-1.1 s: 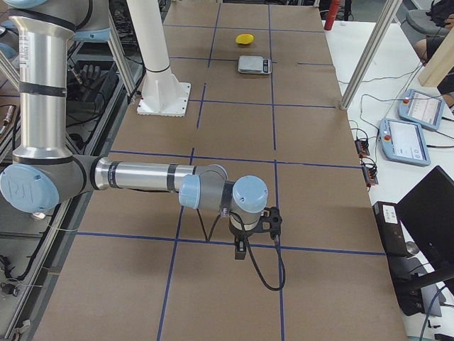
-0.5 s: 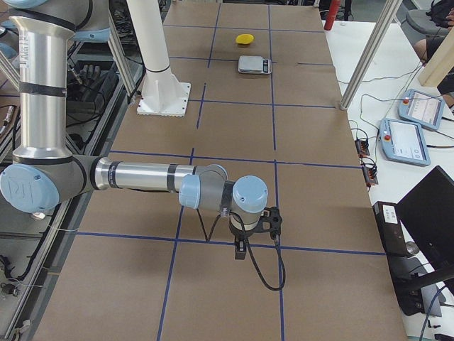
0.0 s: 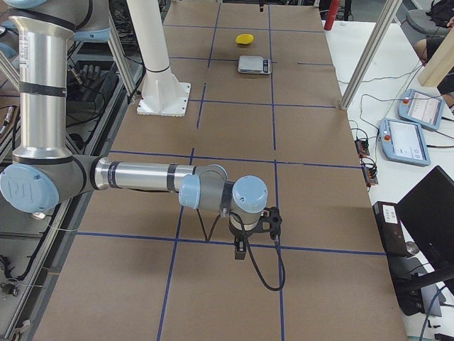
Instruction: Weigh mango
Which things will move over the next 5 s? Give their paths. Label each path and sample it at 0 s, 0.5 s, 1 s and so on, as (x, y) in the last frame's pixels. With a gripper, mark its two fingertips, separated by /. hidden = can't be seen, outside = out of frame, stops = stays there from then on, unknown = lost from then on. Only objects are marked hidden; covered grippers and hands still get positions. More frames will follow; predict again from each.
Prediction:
yellow mango: (245, 39) (245, 39) (245, 39) (246, 37) (246, 34) (247, 32) (250, 39) (253, 49) (256, 58) stops
right gripper: (262, 12)/(262, 8) (256, 30)/(256, 26) (250, 40)/(250, 36) (248, 40)/(249, 36) (248, 37)/(248, 33) (247, 35)/(248, 31) (250, 42)/(250, 38) (253, 52)/(253, 48) (256, 61)/(256, 57) outside outside

